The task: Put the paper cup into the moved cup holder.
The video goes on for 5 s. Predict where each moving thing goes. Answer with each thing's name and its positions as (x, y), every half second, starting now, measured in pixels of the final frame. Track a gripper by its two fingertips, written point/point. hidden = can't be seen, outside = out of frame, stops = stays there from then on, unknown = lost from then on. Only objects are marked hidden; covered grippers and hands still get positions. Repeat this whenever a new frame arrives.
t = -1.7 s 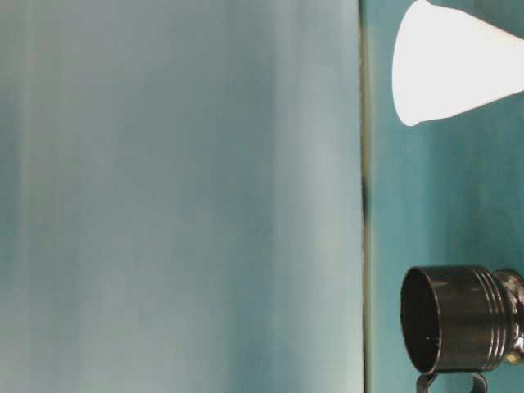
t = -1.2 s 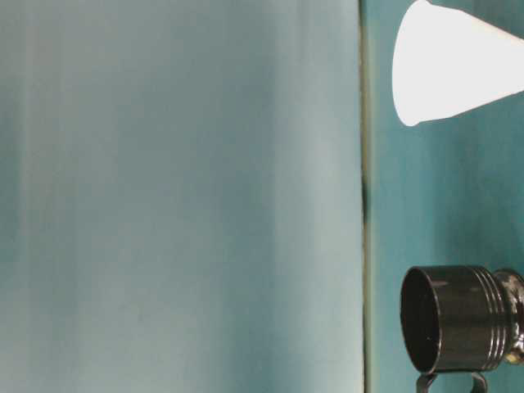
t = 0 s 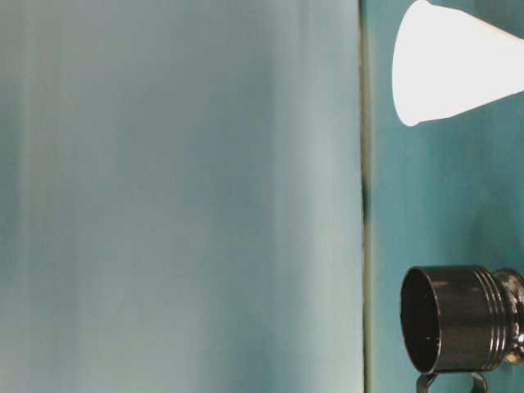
black metal cup holder with handle: (461, 321) (461, 321) (461, 321) (461, 321) (461, 321) (461, 321) (462, 320) (440, 280) (423, 211) (452, 182) (470, 183)
left gripper: outside outside (428, 377)/(463, 391) (429, 376)/(465, 391) (428, 373)/(467, 386) (431, 374)/(461, 381) (438, 376)/(457, 380) (420, 336)/(433, 341) (407, 268)/(418, 274) (433, 241)/(447, 248) (451, 243)/(467, 249)

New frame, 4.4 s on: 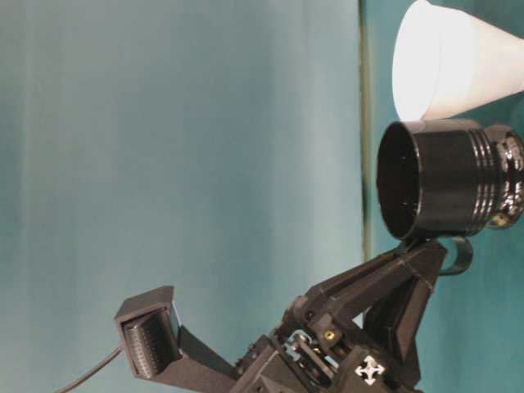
black metal cup holder with handle: (449, 182) (468, 183) (476, 182) (483, 181) (488, 180) stops
left gripper: (429, 241)/(443, 247) (450, 243)/(464, 250) (456, 242)/(479, 248) (462, 241)/(495, 246) (454, 245)/(494, 251) (427, 258)/(468, 266) (384, 310)/(419, 330) (347, 363)/(373, 391) (356, 371)/(373, 391) (358, 373)/(379, 391) (361, 375)/(384, 391)

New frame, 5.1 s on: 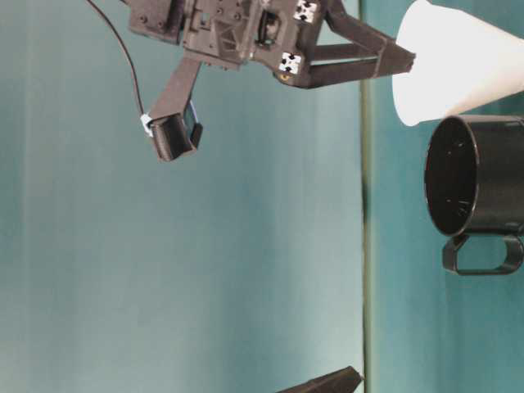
white paper cup: (453, 64) (453, 64) (452, 64) (420, 42) (333, 54) (291, 111) (331, 158) (379, 173) (413, 174) (440, 175) (439, 175)
right gripper: (413, 62)/(407, 51) (436, 60)/(426, 50) (443, 60)/(436, 53) (406, 38)/(402, 34) (316, 49)/(313, 45) (272, 103)/(270, 99) (308, 150)/(306, 146) (355, 166)/(353, 162) (394, 167)/(392, 163) (425, 170)/(421, 163) (432, 183)/(415, 161)

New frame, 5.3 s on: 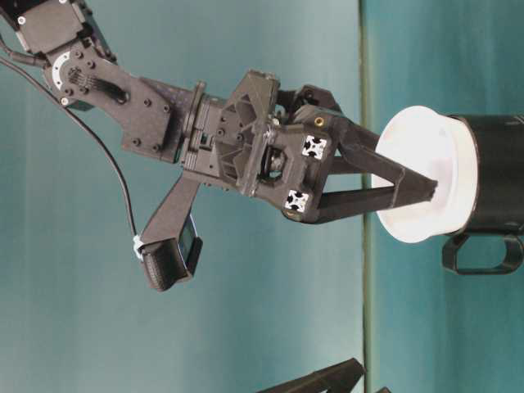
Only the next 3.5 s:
right gripper: (436, 190)/(412, 160) (424, 197)/(400, 165) (387, 193)/(372, 164) (351, 178)/(344, 153) (309, 155)/(311, 139) (283, 139)/(290, 128) (274, 130)/(283, 118) (266, 120)/(276, 108)

